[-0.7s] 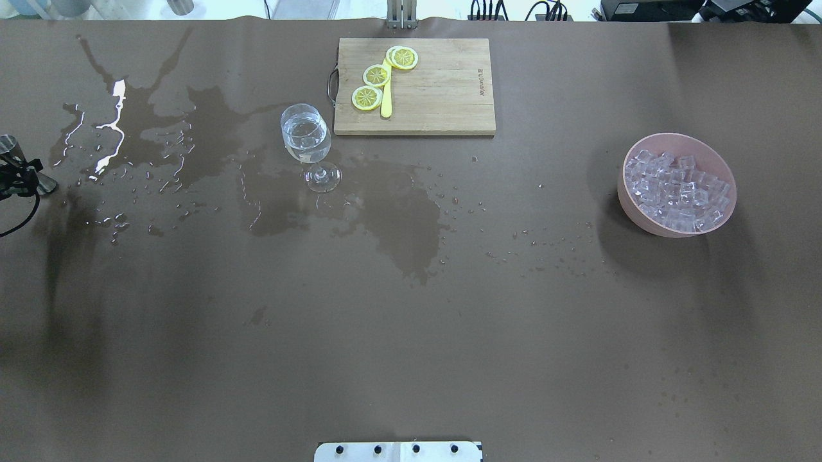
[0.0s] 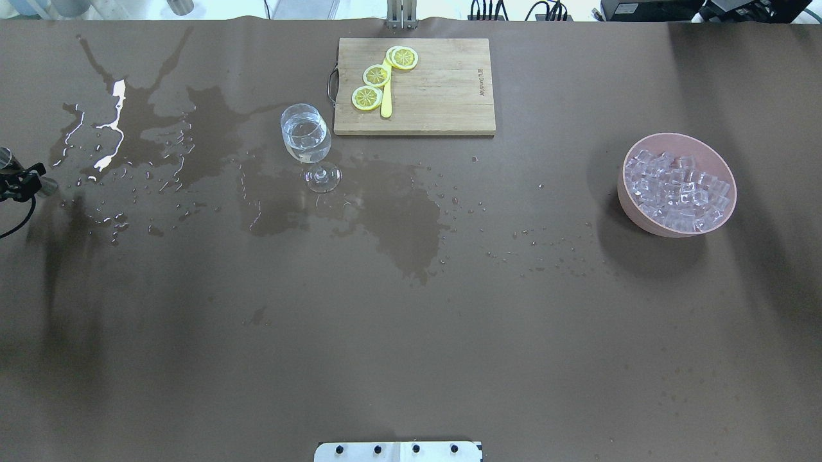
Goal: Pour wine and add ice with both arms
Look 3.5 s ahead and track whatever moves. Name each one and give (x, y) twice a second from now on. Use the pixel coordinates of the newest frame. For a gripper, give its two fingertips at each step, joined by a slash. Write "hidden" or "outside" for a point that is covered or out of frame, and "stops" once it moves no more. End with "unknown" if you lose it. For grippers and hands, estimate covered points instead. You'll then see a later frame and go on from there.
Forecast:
robot's left gripper: (17, 164)/(42, 167) (2, 176)/(44, 182) outside/(17, 180) outside outside outside outside outside

